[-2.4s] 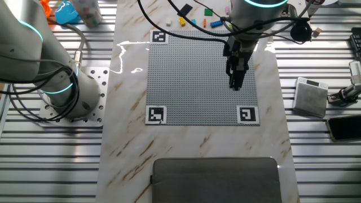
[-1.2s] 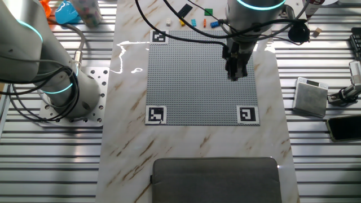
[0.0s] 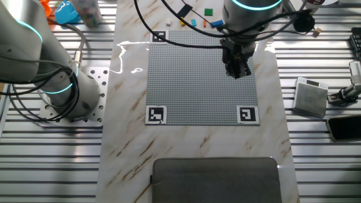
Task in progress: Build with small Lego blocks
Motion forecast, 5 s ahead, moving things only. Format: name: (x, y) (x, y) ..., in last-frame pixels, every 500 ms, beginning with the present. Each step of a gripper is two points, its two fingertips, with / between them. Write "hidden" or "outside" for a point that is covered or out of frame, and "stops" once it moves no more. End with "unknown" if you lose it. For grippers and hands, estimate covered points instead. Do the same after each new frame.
gripper: (230, 73)/(230, 73) (230, 73)/(230, 73) (230, 73)/(230, 73) (230, 73)/(230, 73) (230, 73)/(230, 73) (230, 73)/(230, 73) (230, 73)/(230, 73) (228, 66)/(228, 66) (231, 44)/(231, 44) (231, 30)/(231, 30) (230, 29)/(230, 29)

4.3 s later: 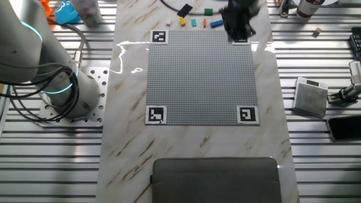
gripper: (231, 40)/(231, 40) (231, 29)/(231, 29) (230, 29)/(230, 29) (230, 29)/(230, 29) (230, 29)/(230, 29) (227, 23)/(227, 23) (226, 14)/(226, 14) (224, 6)/(224, 6) stops

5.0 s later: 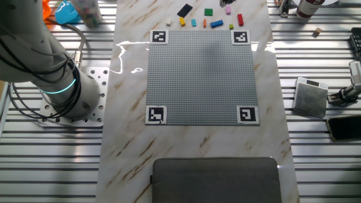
gripper: (223, 6)/(223, 6) (219, 7)/(219, 7) (218, 10)/(218, 10) (217, 13)/(217, 13) (217, 13)/(217, 13) (217, 12)/(217, 12) (217, 12)/(217, 12) (217, 13)/(217, 13) (217, 13)/(217, 13) (212, 5)/(212, 5) (204, 0)/(204, 0)

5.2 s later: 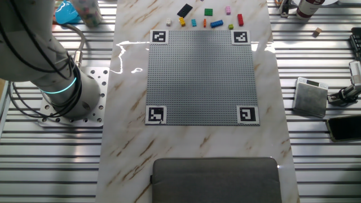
gripper: (204, 0)/(204, 0) outside outside outside outside outside outside outside outside (190, 2)/(190, 2) (183, 5)/(183, 5)

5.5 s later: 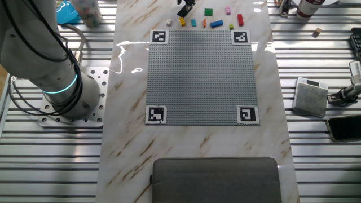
gripper: (181, 5)/(185, 8) (177, 3)/(190, 12) (176, 3)/(191, 12) (176, 4)/(191, 13) (176, 4)/(191, 13) (176, 5)/(191, 14) (177, 5)/(191, 14) (178, 7)/(189, 14) (179, 7)/(188, 13) stops

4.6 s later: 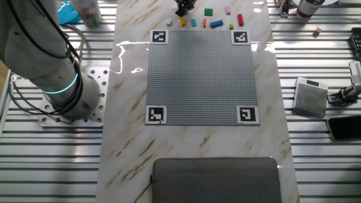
black Lego plate: (183, 10) (185, 9) (187, 9) (191, 15) (195, 22) (196, 21) (196, 23) (200, 32) (203, 50) (206, 60) (206, 61)
gripper: (181, 8)/(186, 12) (182, 7)/(187, 10) (184, 7)/(190, 10) (188, 13)/(194, 16) (192, 20)/(198, 23) (192, 19)/(199, 22) (192, 19)/(199, 23) (196, 30)/(203, 34) (200, 47)/(208, 49) (202, 59)/(210, 60) (202, 60)/(210, 61)

